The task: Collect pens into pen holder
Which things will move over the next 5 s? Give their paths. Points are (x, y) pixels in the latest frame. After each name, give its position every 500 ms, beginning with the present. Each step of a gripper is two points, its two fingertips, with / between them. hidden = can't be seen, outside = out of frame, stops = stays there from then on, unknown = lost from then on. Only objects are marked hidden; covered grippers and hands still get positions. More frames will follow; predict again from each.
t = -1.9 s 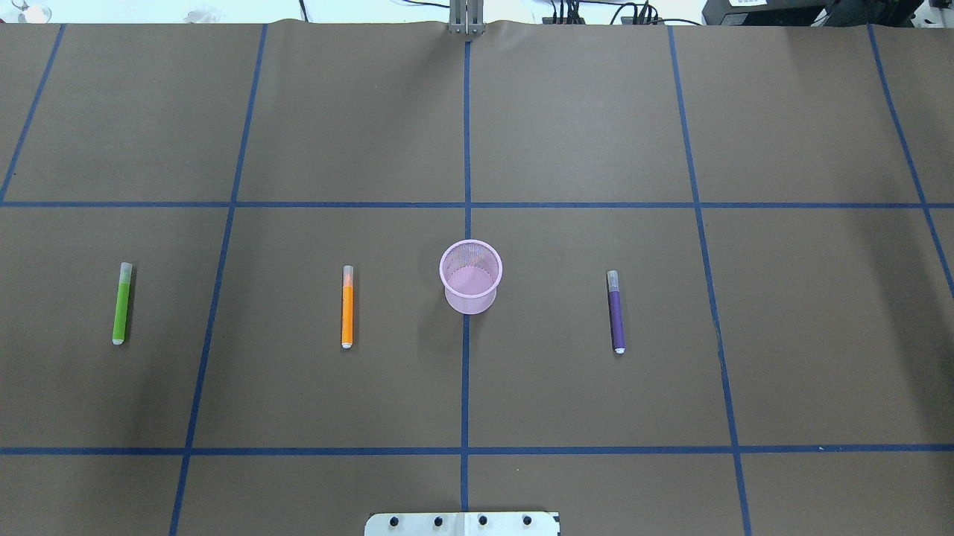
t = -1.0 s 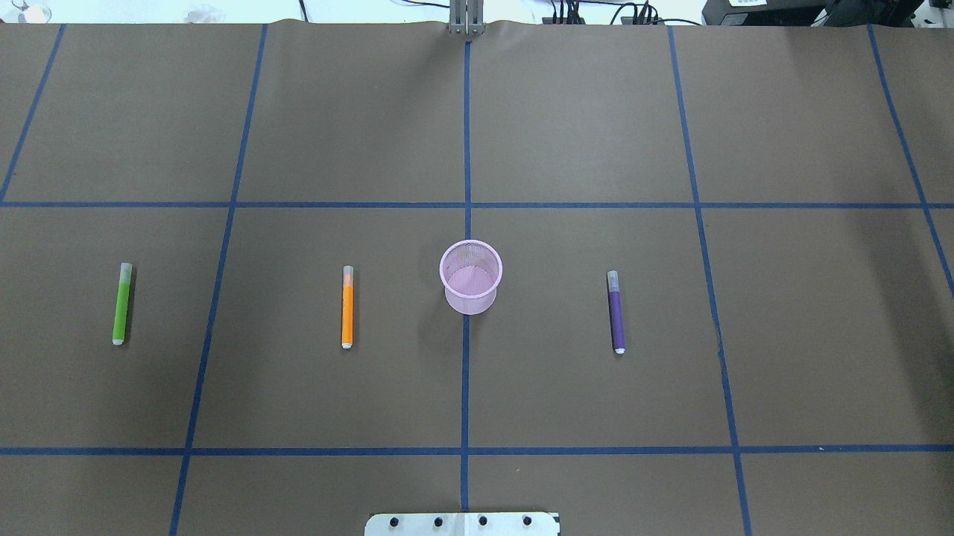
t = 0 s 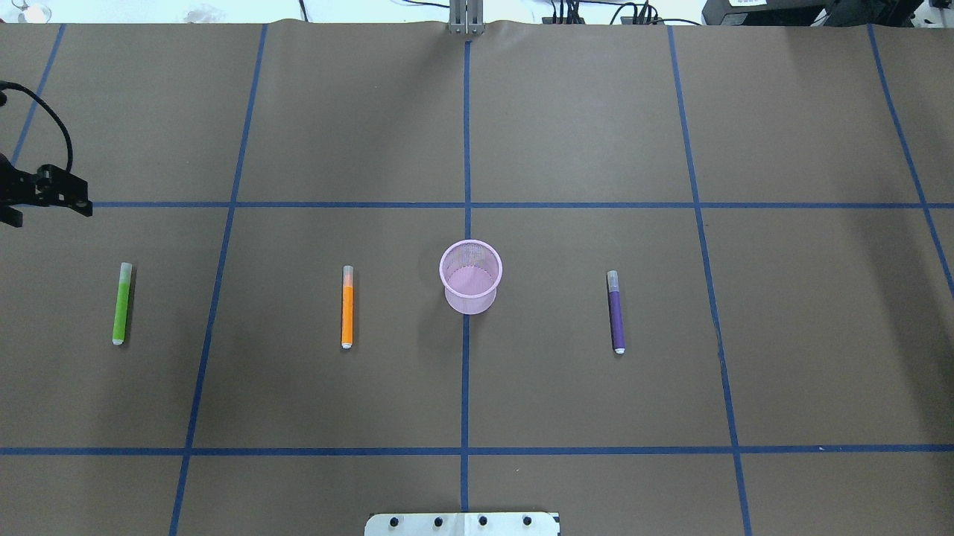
robot's left gripper: (28, 223)/(92, 214) (86, 252)/(143, 245) (96, 269)/(151, 264) (95, 278)/(144, 274) (101, 283)/(144, 280) (106, 285)/(143, 282) (109, 286)/(138, 284) (113, 286)/(134, 285) (114, 288)/(135, 286) (120, 288)/(130, 287) (122, 280)/(132, 279)

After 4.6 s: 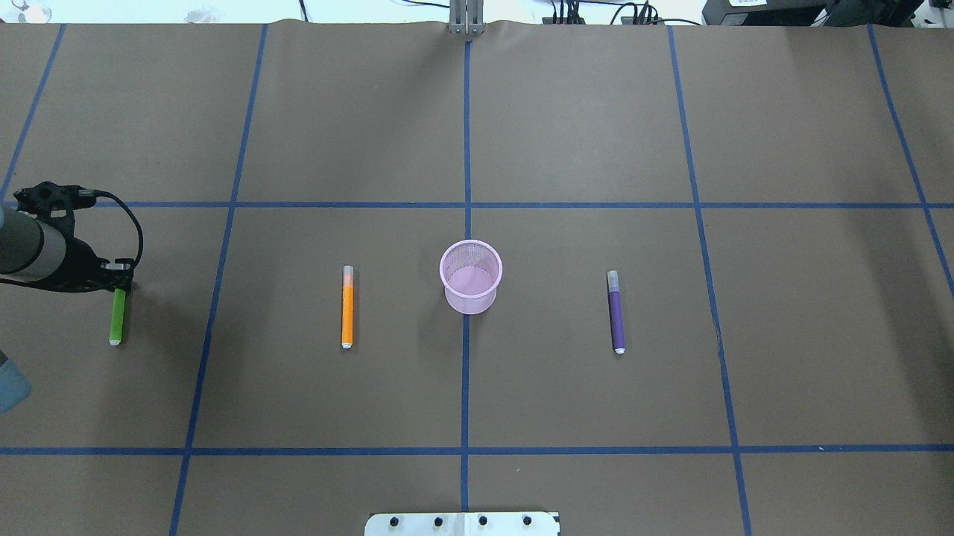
green pen: (119, 305) (121, 281) (151, 209) (210, 127) (321, 123) (393, 140) (405, 147) (414, 153) stops
robot's left gripper: (120, 288)/(130, 287) (121, 266)/(132, 266) (150, 184)/(161, 183) (206, 100)/(217, 97) (318, 102)/(330, 100) (395, 121)/(406, 119) (406, 129)/(417, 127) stops

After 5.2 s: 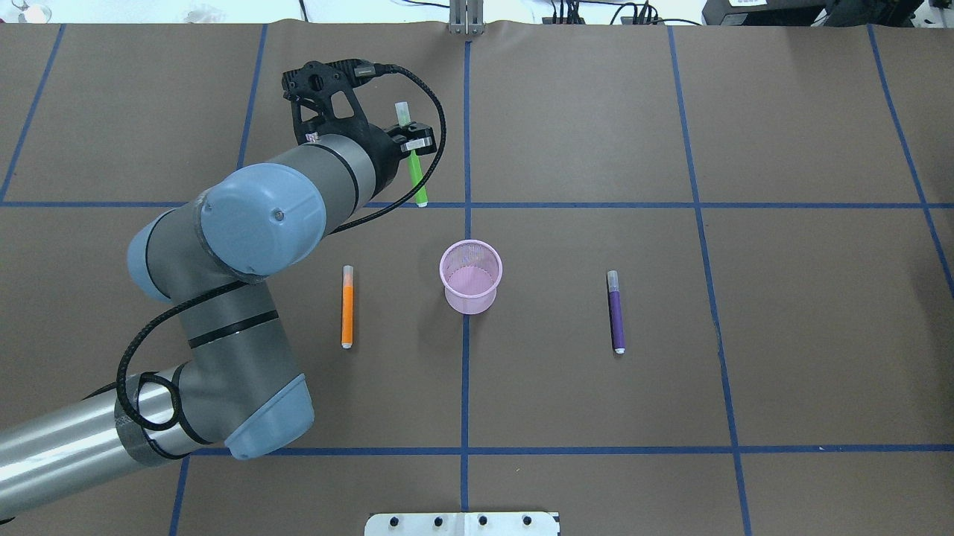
green pen: (411, 155) (413, 155) (426, 180) (440, 209) (447, 222) (456, 239) (462, 248) (468, 254) (472, 261) (470, 274) (470, 274)
yellow pen: hidden hidden hidden hidden (952, 203) (951, 205) (951, 205) (950, 203) (949, 202) (940, 182) (912, 127)
robot's left gripper: (404, 132)/(415, 130) (404, 132)/(415, 130) (420, 159)/(431, 158) (432, 189)/(443, 188) (442, 196)/(453, 196) (451, 214)/(462, 214) (461, 227)/(472, 228) (465, 228)/(475, 229) (470, 230)/(481, 230) (456, 226)/(500, 227) (429, 199)/(485, 197)
robot's right gripper: outside outside outside outside (953, 204)/outside (947, 202)/outside (944, 198)/(952, 196) (944, 197)/(951, 195) (943, 196)/(951, 194) (936, 182)/(943, 180) (905, 120)/(913, 117)

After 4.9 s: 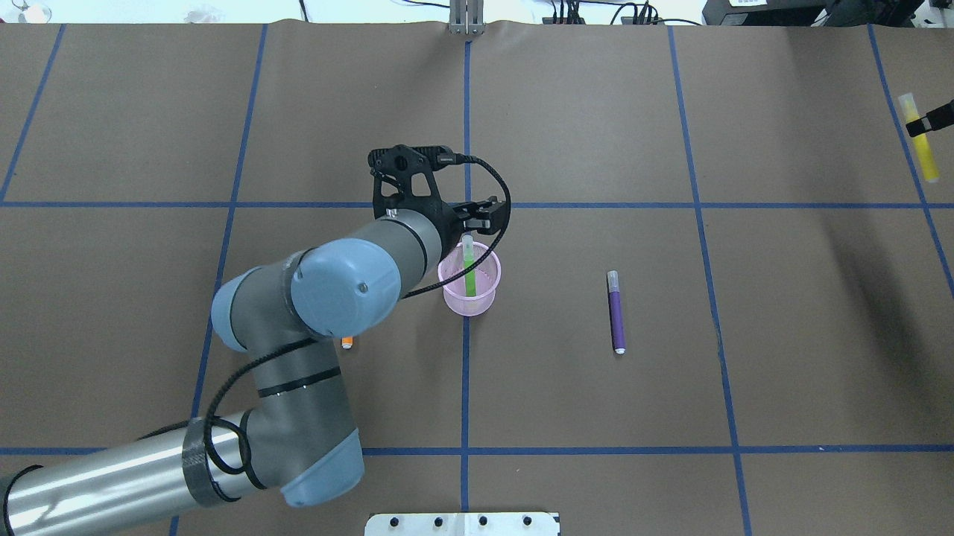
yellow pen: (920, 137) (872, 80) (810, 69) (716, 90) (663, 109) (631, 130) (593, 153) (569, 167) (561, 172) (553, 176) (550, 174)
robot's left gripper: (437, 204)/(493, 204) (363, 196)/(423, 188) (320, 247)/(379, 239) (322, 279)/(378, 274) (331, 281)/(384, 277) (333, 283)/(380, 279) (332, 283)/(378, 279) (333, 284)/(376, 280) (334, 286)/(370, 282) (339, 286)/(365, 284) (349, 285)/(359, 285)
robot's right gripper: (912, 132)/(919, 130) (863, 71)/(871, 67) (800, 62)/(807, 58) (706, 84)/(712, 80) (653, 105)/(660, 99) (623, 125)/(630, 120) (581, 151)/(588, 146) (561, 161)/(568, 157) (549, 170)/(556, 165) stops

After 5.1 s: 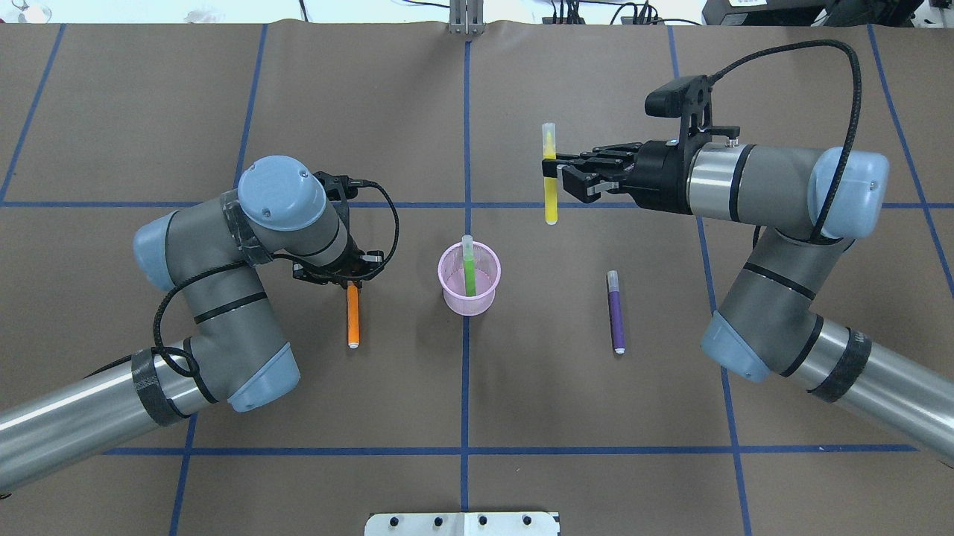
orange pen: (353, 305) (333, 268) (314, 242) (310, 236) (310, 231) (318, 218) (326, 204) (341, 177) (363, 157) (386, 178) (408, 189)
yellow pen: (550, 174) (528, 177) (489, 203) (466, 223) (464, 245) (464, 256) (465, 268) stops
robot's left gripper: (350, 285)/(360, 284) (333, 250)/(344, 249) (312, 221)/(323, 220) (308, 215)/(319, 215) (307, 214)/(318, 213) (307, 213)/(318, 213) (313, 194)/(325, 194) (342, 148)/(353, 149) (359, 113)/(370, 116) (389, 149)/(399, 152) (411, 161)/(421, 164)
robot's right gripper: (542, 167)/(550, 163) (524, 168)/(531, 164) (479, 196)/(487, 191) (457, 215)/(465, 209) (453, 239)/(460, 234) (448, 250)/(457, 243) (442, 245)/(481, 218) (484, 199)/(524, 174) (583, 167)/(625, 156) (656, 170)/(705, 181) (646, 180)/(701, 196)

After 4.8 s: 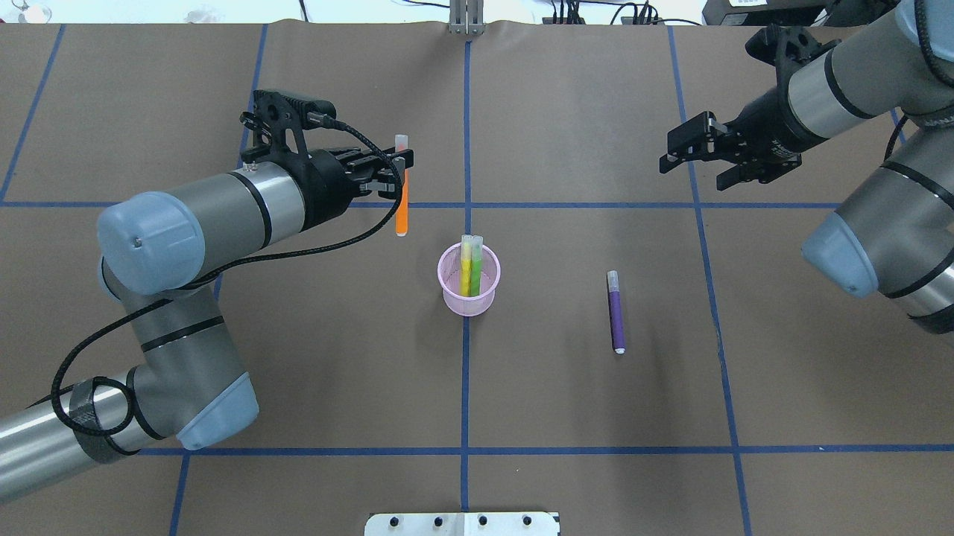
orange pen: (401, 185) (417, 196) (423, 197) (426, 198) (426, 200) stops
robot's left gripper: (403, 154)/(413, 157) (419, 165)/(429, 168) (423, 167)/(433, 170) (427, 166)/(437, 169) (427, 167)/(437, 170) (427, 168)/(437, 171) stops
robot's right gripper: (660, 170)/(713, 186) (623, 201)/(681, 217) (599, 247)/(655, 260) (602, 268)/(657, 274) (597, 290)/(652, 293) (601, 300)/(650, 300) (605, 302)/(642, 302) (604, 303)/(640, 302) (600, 302)/(636, 300) (601, 302)/(633, 300) (602, 302)/(625, 300)

